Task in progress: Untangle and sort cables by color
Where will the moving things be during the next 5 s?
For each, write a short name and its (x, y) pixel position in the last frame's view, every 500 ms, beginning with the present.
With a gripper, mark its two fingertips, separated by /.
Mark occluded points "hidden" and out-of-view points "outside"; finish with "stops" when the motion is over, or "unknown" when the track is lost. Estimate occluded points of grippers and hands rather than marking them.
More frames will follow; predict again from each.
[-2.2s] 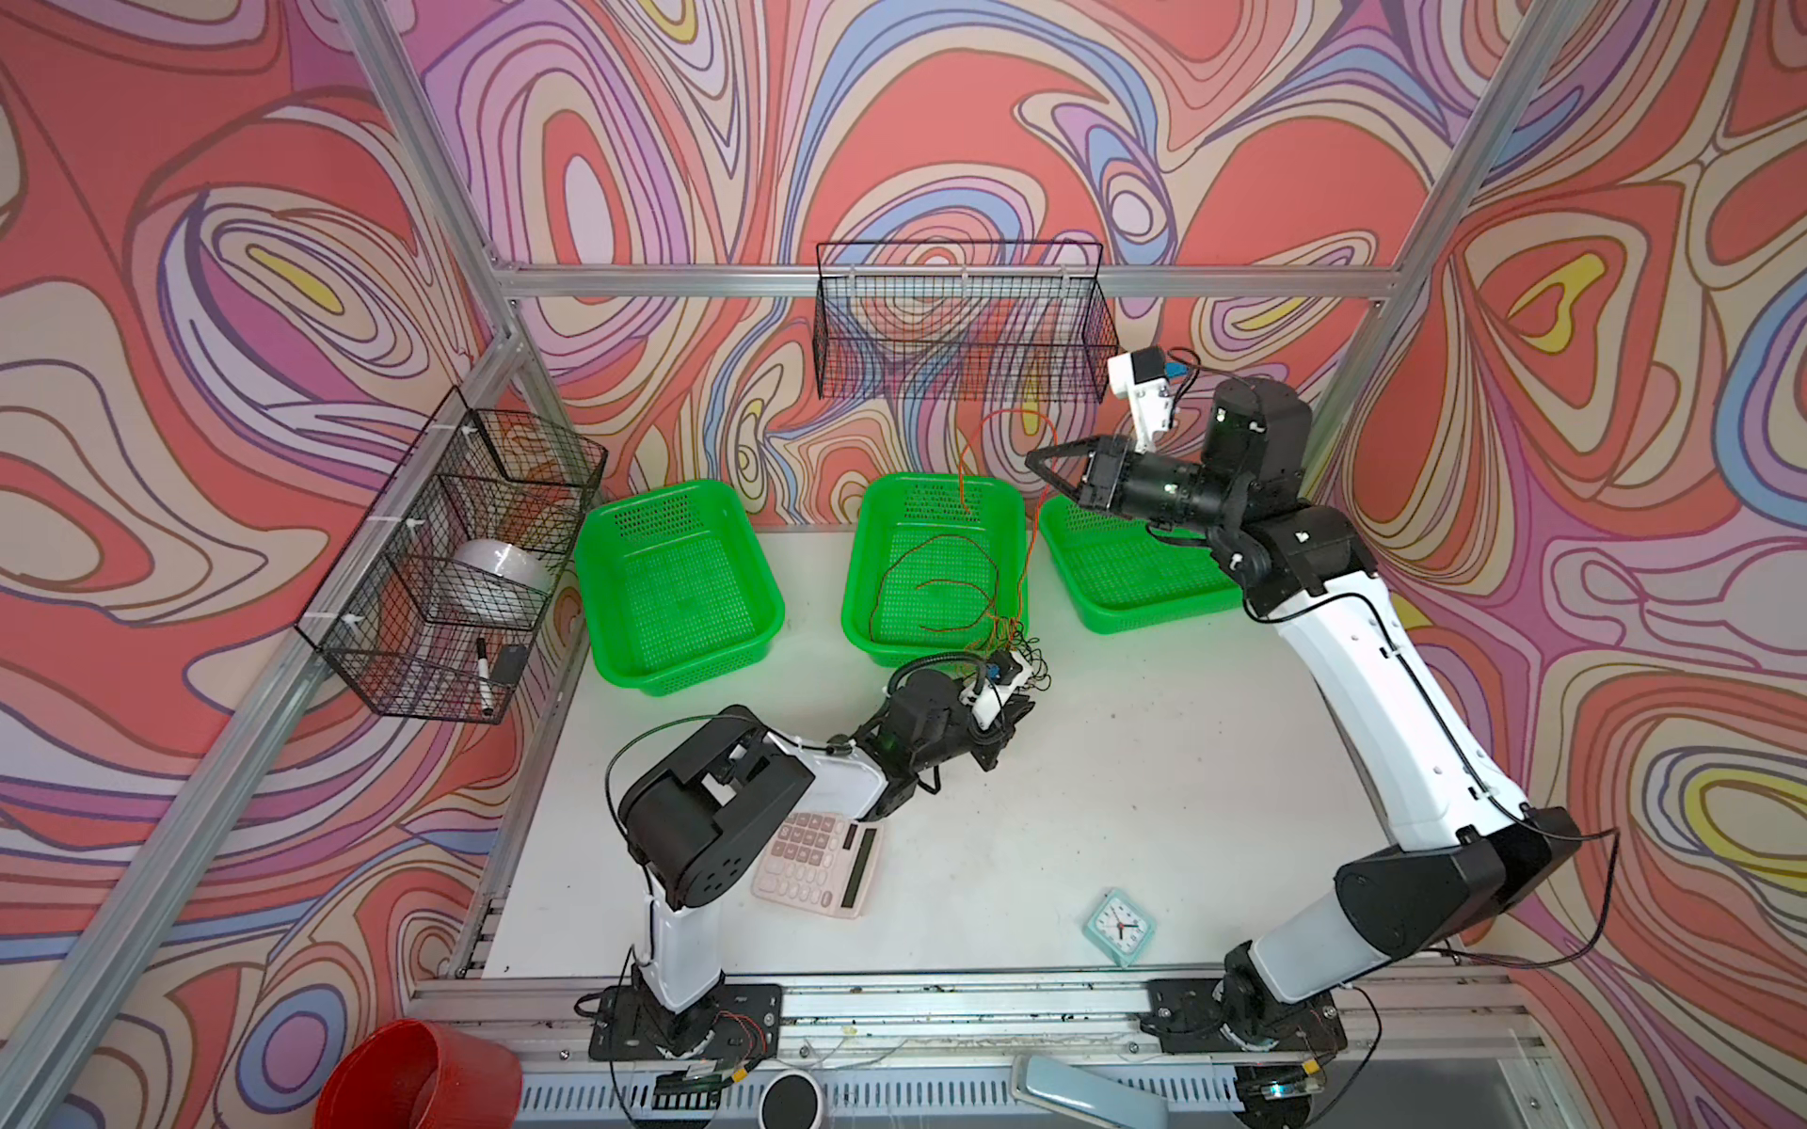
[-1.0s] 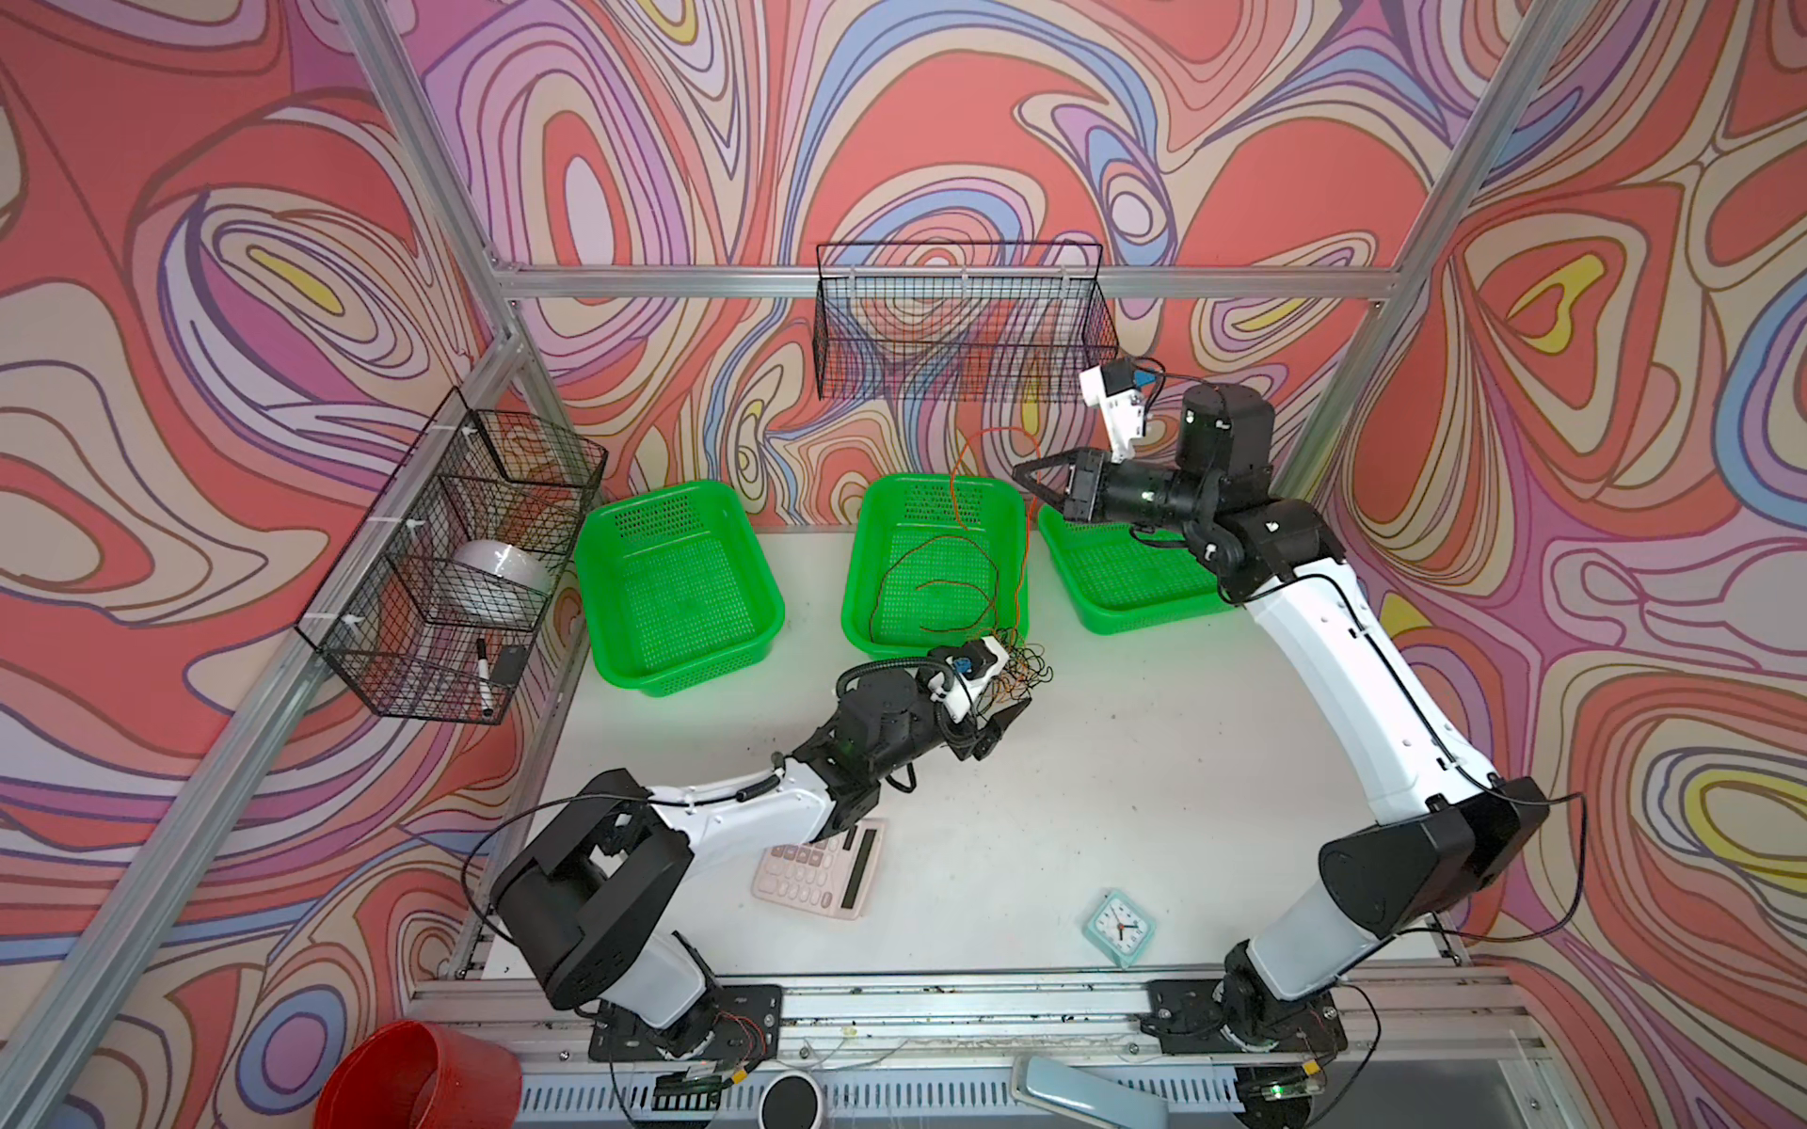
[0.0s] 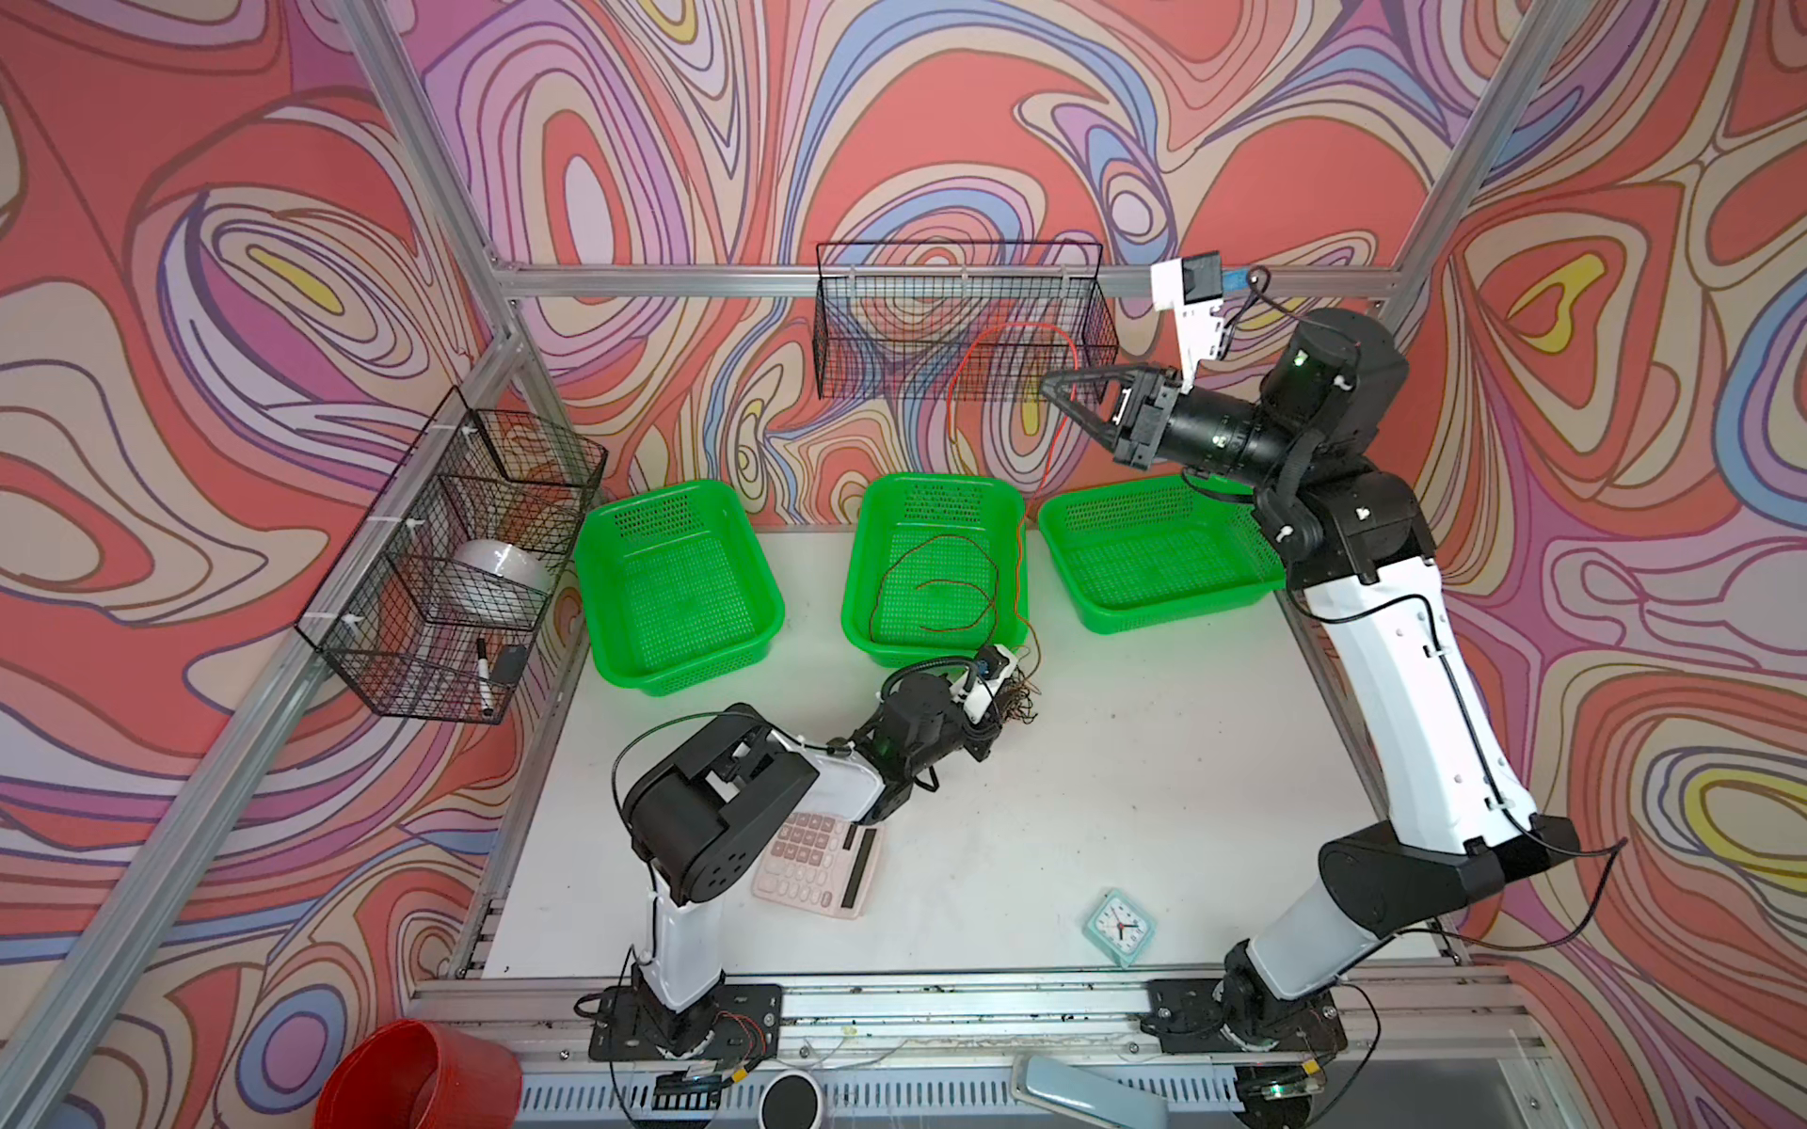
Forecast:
red cable: (1019, 536) (991, 498) (979, 501) (962, 537) (940, 588) stops
robot's left gripper: (1008, 683)/(1018, 693) (993, 713)/(1006, 726) (971, 702)/(1006, 734) (957, 704)/(996, 736) (929, 708)/(973, 745) (919, 703)/(969, 743) (894, 680)/(960, 710) (870, 673)/(936, 695) stops
robot's right gripper: (1043, 382)/(1043, 382) (1061, 326)/(1061, 326) (1030, 346)/(1030, 346) (988, 410)/(988, 410) (947, 549)/(947, 549) (940, 578)/(971, 577) (984, 593)/(1009, 589) (966, 682)/(979, 678) (969, 689)/(980, 686) (954, 689)/(969, 685) (953, 691)/(953, 691)

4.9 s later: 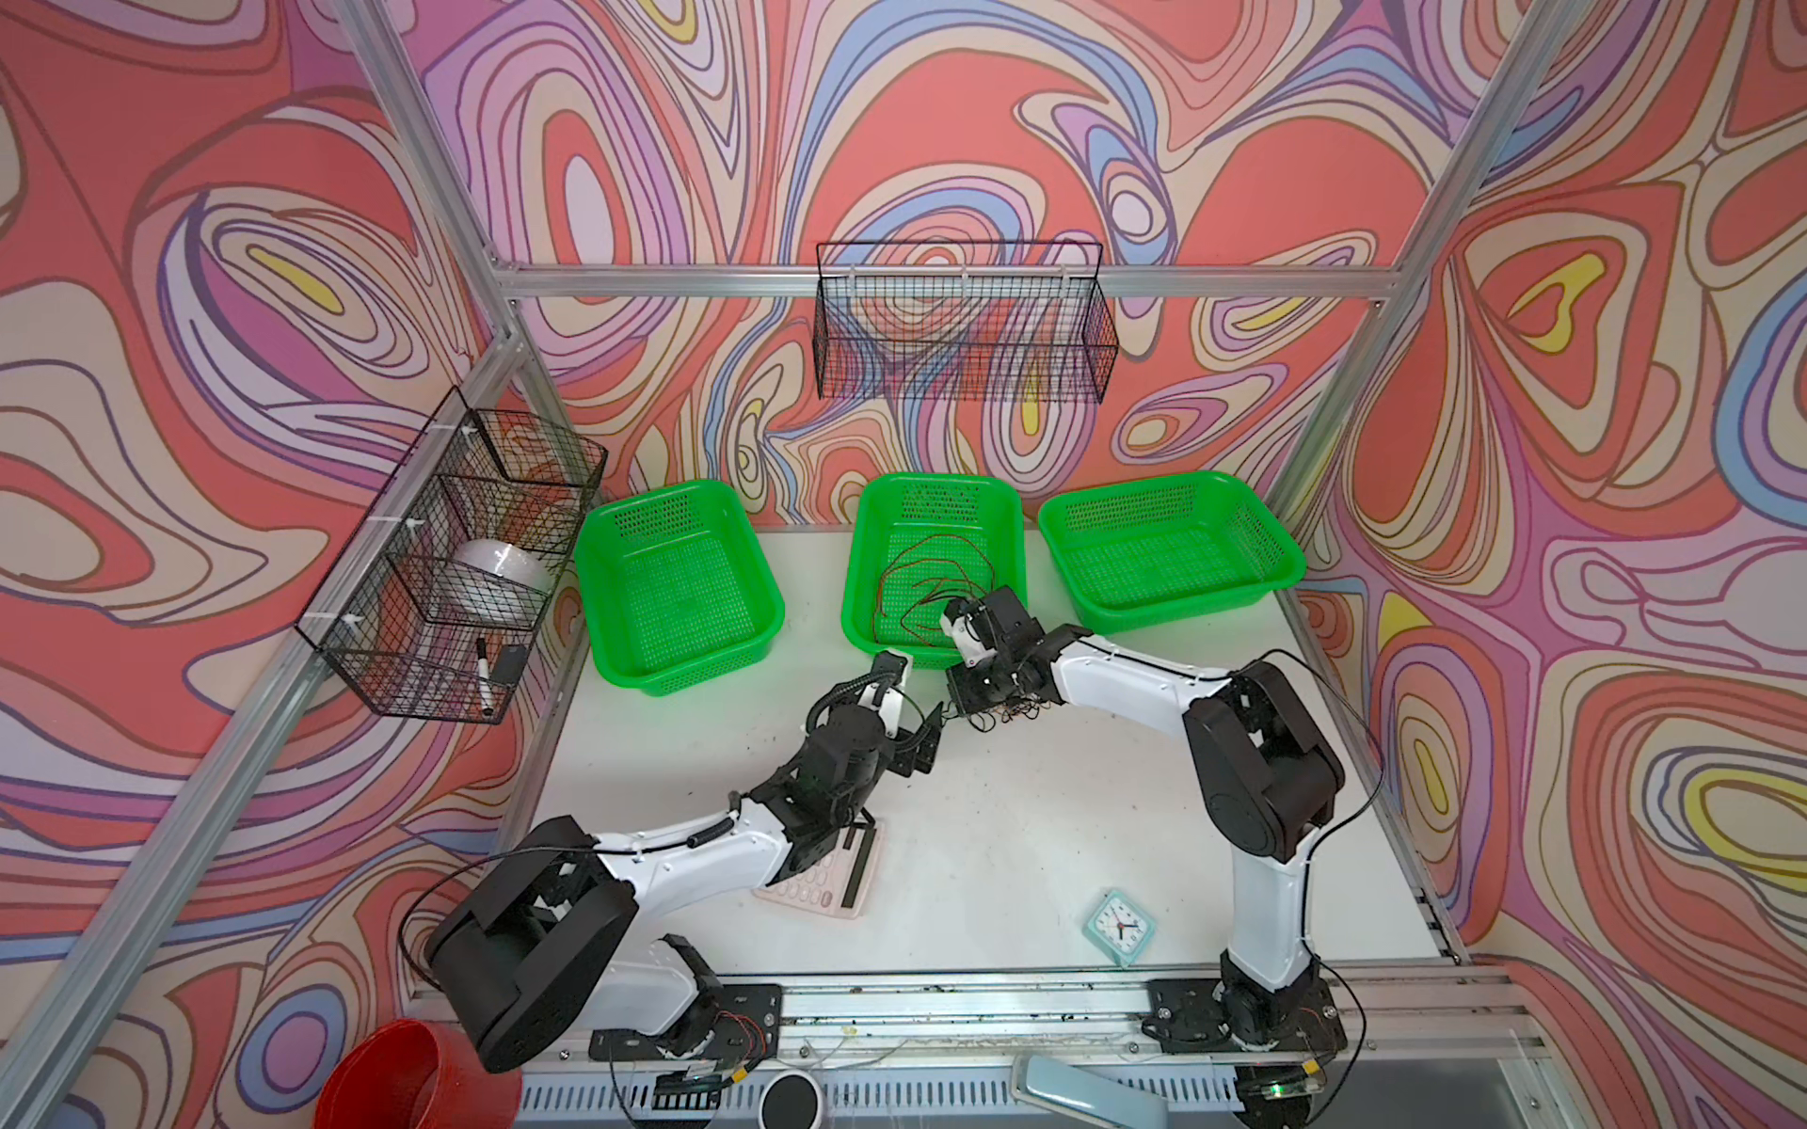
orange cable: (997, 694) (957, 661) (955, 641) (954, 607) (954, 578) (965, 571) (972, 568) (982, 568) (996, 564) (1010, 564) (1021, 570)
orange cable: (999, 697) (960, 688) (961, 672) (958, 635) (954, 701) (960, 706) stops
tangled black cables: (997, 700) (961, 693) (963, 680) (958, 641) (957, 701) (960, 703) (958, 702) (953, 700) (952, 700) (952, 700) (967, 708)
robot's left gripper: (875, 679)/(939, 704) (911, 668)/(961, 696) (912, 633)/(966, 659) (932, 589)/(977, 608) (934, 654)/(961, 666) (939, 670)/(973, 687) (938, 605)/(995, 635) (959, 563)/(999, 578) (988, 570)/(989, 570) (995, 540)/(995, 541) (1011, 524)/(1012, 525)
robot's right gripper: (954, 693)/(955, 693) (934, 610)/(934, 610) (921, 575)/(921, 575) (912, 547)/(912, 547) (931, 454)/(931, 454) (962, 436)/(962, 436) (960, 445)/(960, 445) (1004, 428)/(1004, 428) (1032, 450)/(1032, 450) (1056, 534)/(1079, 527) (1032, 610)/(1061, 596)

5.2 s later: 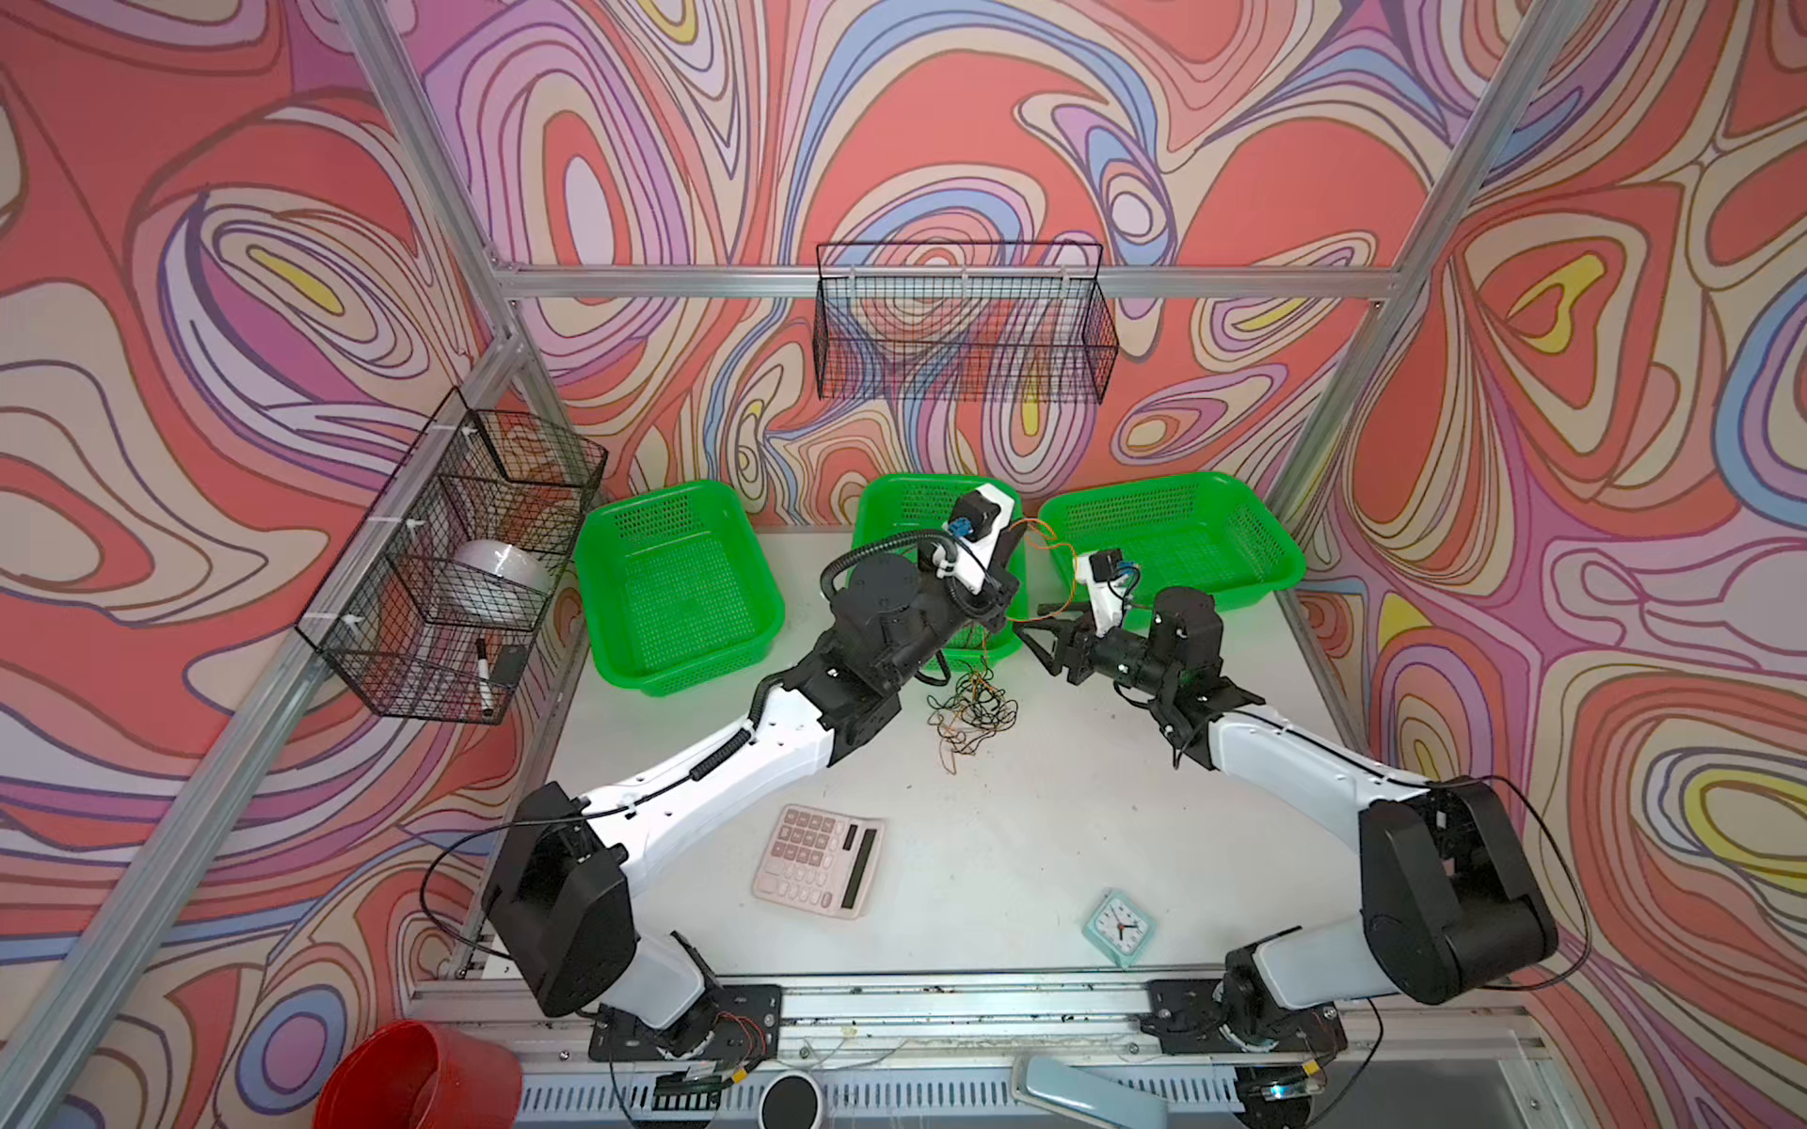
orange cable: (1025, 573) (1056, 570) (1068, 570) (1074, 570) (1084, 544) (1104, 462) (990, 461) (804, 538) (733, 576) (745, 595) (763, 613)
orange cable: (968, 714) (988, 726) (1000, 725) stops
tangled black cables: (974, 711) (995, 721) stops
green plastic basket: (678, 584) (678, 584) (678, 584) (678, 584) (678, 584) (678, 584) (678, 584) (678, 584) (678, 584) (695, 584) (714, 584)
robot's left gripper: (1025, 524)/(1026, 525) (1055, 505)/(1056, 506) (1068, 516)/(1069, 516) (1078, 521)/(1078, 522) (1094, 472)/(1095, 473) (1103, 361)/(1104, 362) (975, 318)/(976, 319) (772, 453)/(773, 453) (685, 463)/(686, 463) (705, 542)/(706, 542) (767, 594)/(768, 594)
robot's right gripper: (1014, 624)/(1036, 610) (991, 640)/(1007, 628) (1021, 662)/(1050, 644) (991, 683)/(1012, 659) (977, 664)/(985, 659) (969, 712)/(977, 711) (966, 708)/(986, 705) (960, 661)/(983, 651) (960, 670)/(984, 661) (969, 680)/(994, 671) (980, 671)/(1008, 661)

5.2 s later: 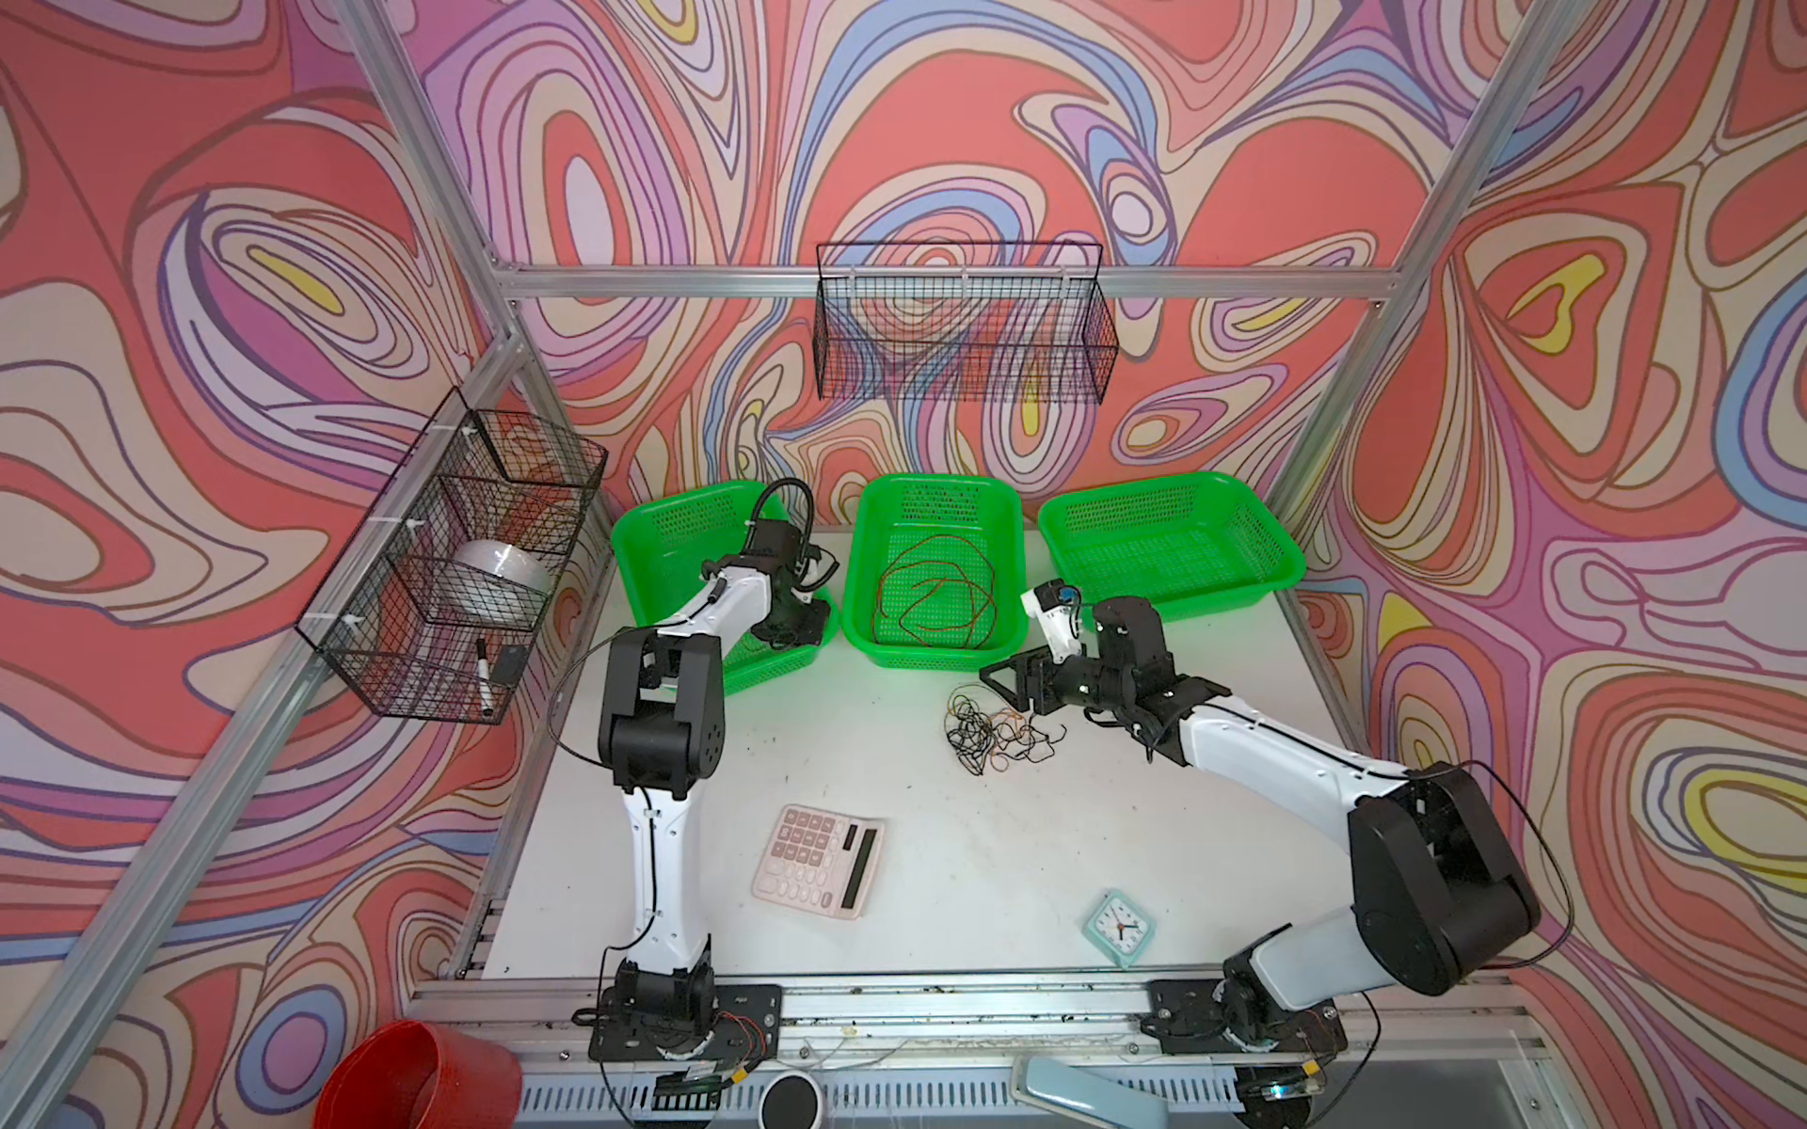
orange cable: (1011, 734) (1011, 734) (1011, 732) (1006, 704) (998, 684) (997, 676) (999, 663) (1006, 645) (1010, 625) (1011, 621) (1022, 603)
robot's left gripper: (810, 636)/(811, 636) (814, 644)/(829, 648) (788, 593)/(837, 609) (858, 575)/(918, 612) (958, 590)/(996, 632) (962, 582)/(993, 611) (998, 600)/(999, 601) (1019, 579)/(1020, 580) (1015, 535)/(1016, 536) (1012, 533)/(1013, 534) (1034, 525)/(1034, 526)
robot's right gripper: (981, 673)/(1010, 662) (995, 670)/(1028, 662) (997, 706)/(1022, 701) (1009, 661)/(1009, 661) (1002, 622)/(1002, 622) (1000, 623)/(1000, 623) (1003, 644)/(1010, 637) (1023, 620)/(1034, 618) (1042, 679)/(1053, 680) (1042, 637)/(1073, 624) (1004, 601)/(1027, 576)

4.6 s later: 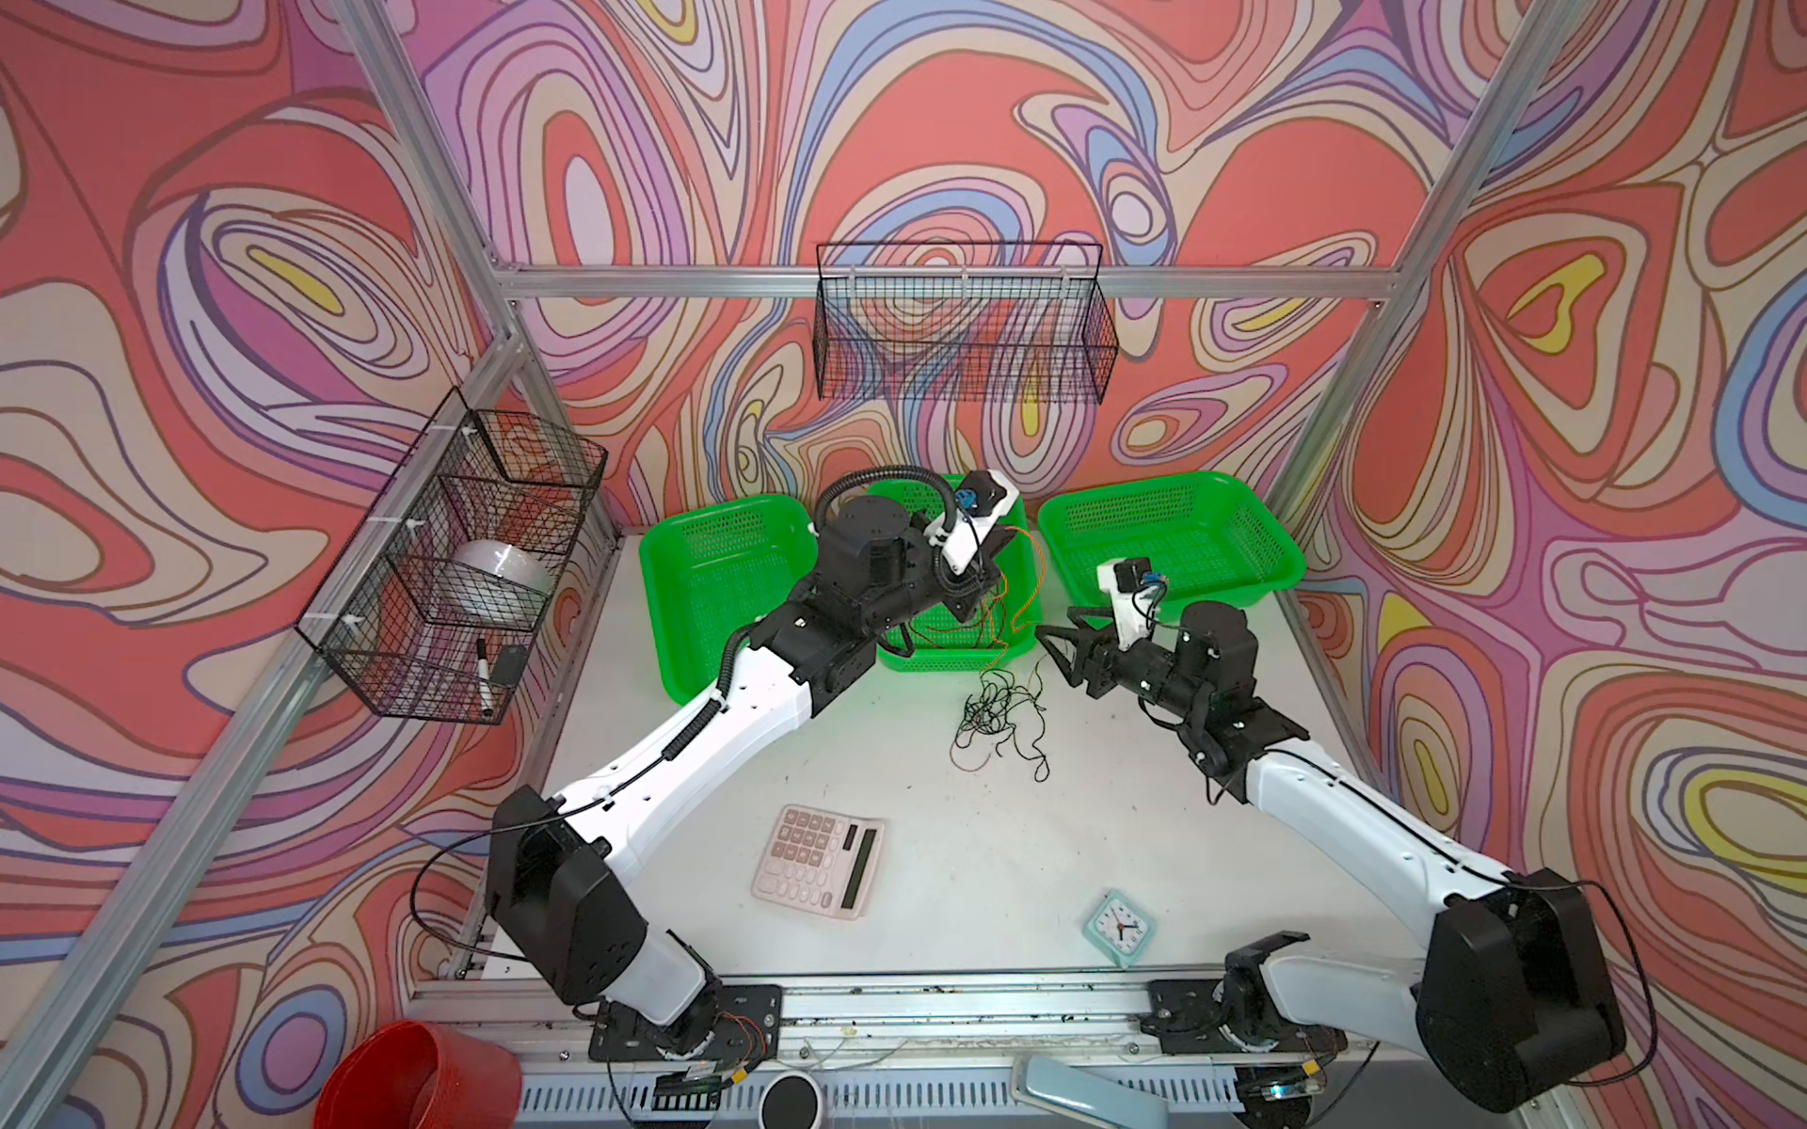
orange cable: (1011, 621) (1025, 598) (1028, 590) (1022, 576) (1015, 576) (1011, 571) (1016, 561) (1022, 554) (1031, 539) (1033, 513) (956, 506)
robot's left gripper: (1013, 531)/(1014, 532) (1036, 524)/(1037, 525) (1038, 506)/(1039, 507) (1037, 465)/(1038, 466) (1048, 412)/(1049, 413) (1045, 362)/(1046, 363) (1048, 369)/(1049, 370) (1063, 376)/(1064, 377) (1076, 321)/(1077, 322) (1041, 272)/(1042, 273) (912, 340)/(913, 341)
robot's right gripper: (1036, 629)/(1066, 613) (1004, 601)/(1024, 578) (1012, 600)/(1037, 585) (1015, 616)/(1048, 599) (988, 661)/(1002, 657) (1003, 690)/(1025, 687) (1000, 652)/(1038, 614) (999, 615)/(1020, 604) (995, 670)/(996, 670) (994, 706)/(1010, 702) (989, 664)/(1032, 644)

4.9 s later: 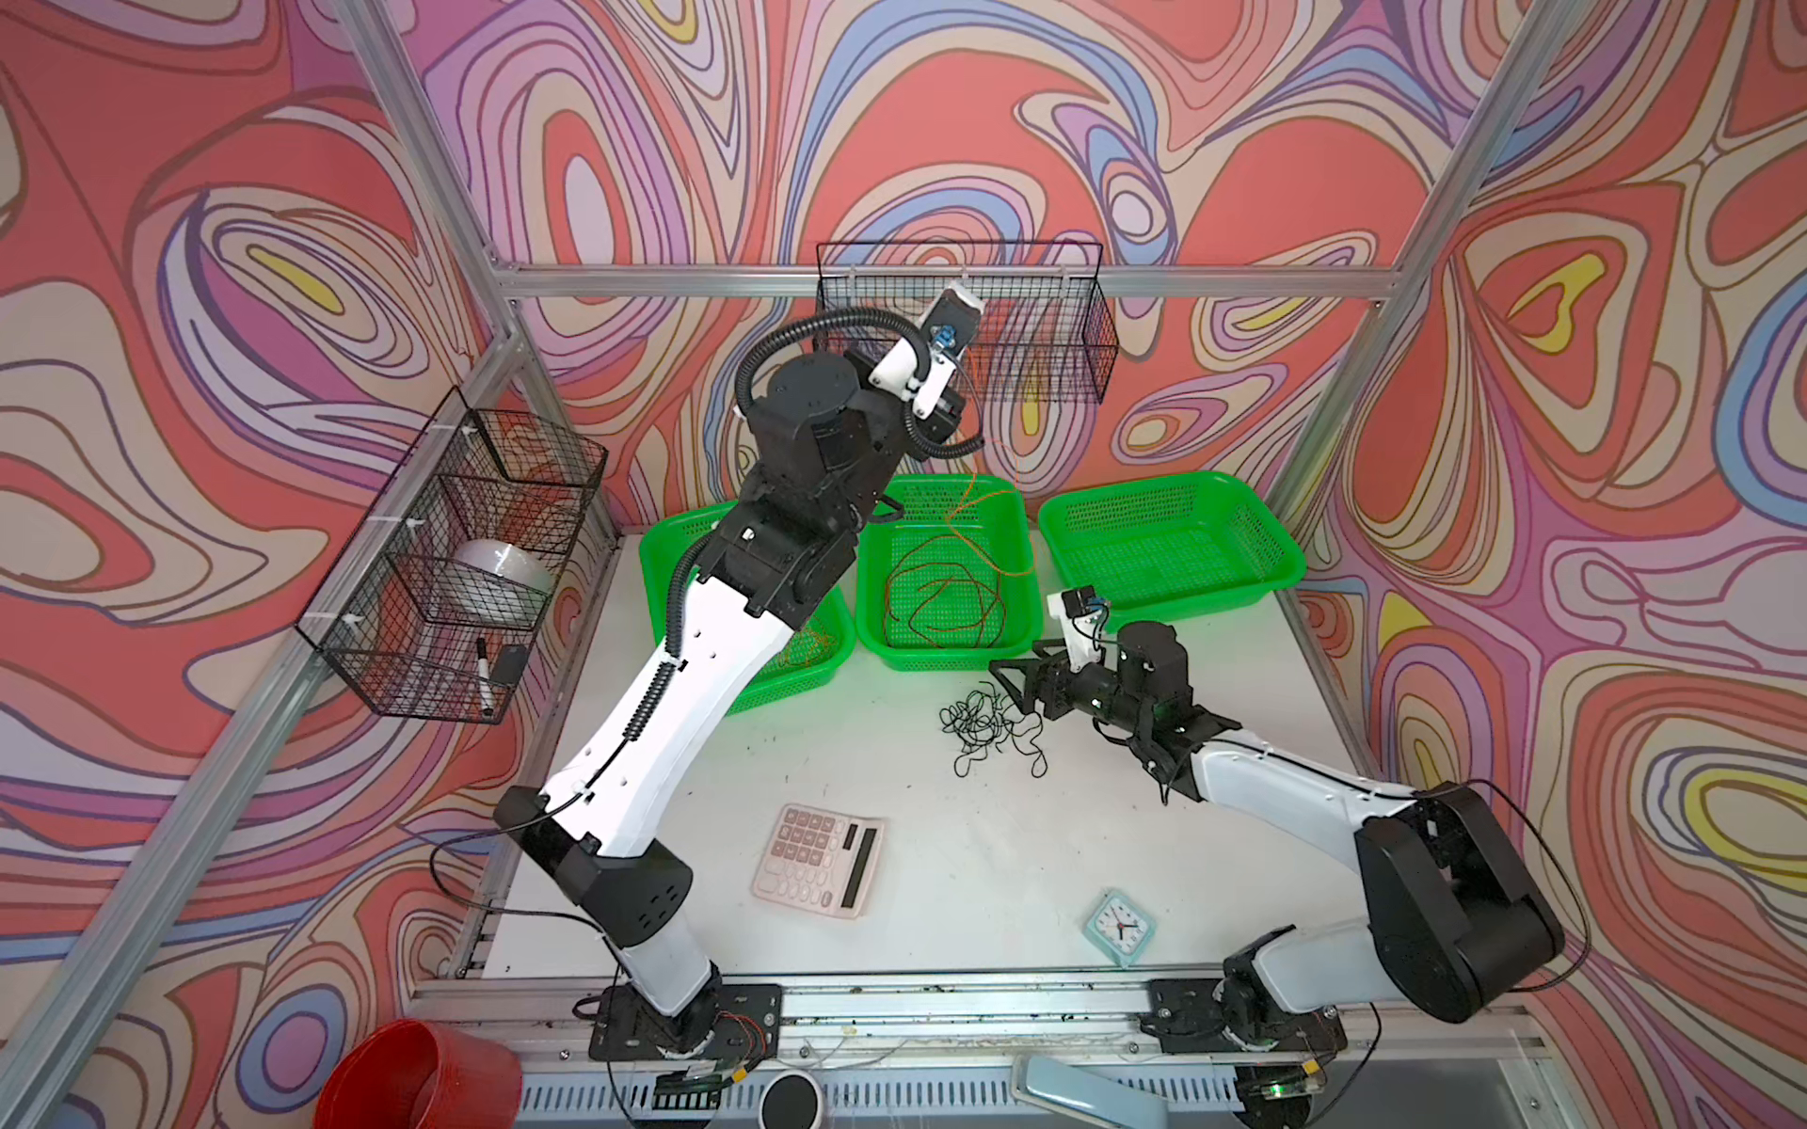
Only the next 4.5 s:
orange cable: (982, 508) (785, 494) (772, 575) (769, 622) stops
robot's left gripper: (935, 330)/(936, 331) (739, 412)/(741, 413) (723, 521)/(723, 521) (734, 559)/(763, 557) (740, 543)/(803, 546) (804, 538)/(866, 555) (845, 534)/(904, 560) (953, 596)/(991, 636) (987, 619)/(1015, 650) (1021, 608)/(1032, 618)
robot's right gripper: (990, 665)/(1031, 647) (991, 659)/(1036, 641) (1003, 671)/(1051, 660) (1029, 711)/(1065, 708) (1042, 736)/(1063, 736) (1025, 753)/(1040, 751) (1043, 740)/(1043, 740) (1031, 638)/(1031, 638) (1021, 619)/(1021, 619) (1028, 602)/(1028, 602)

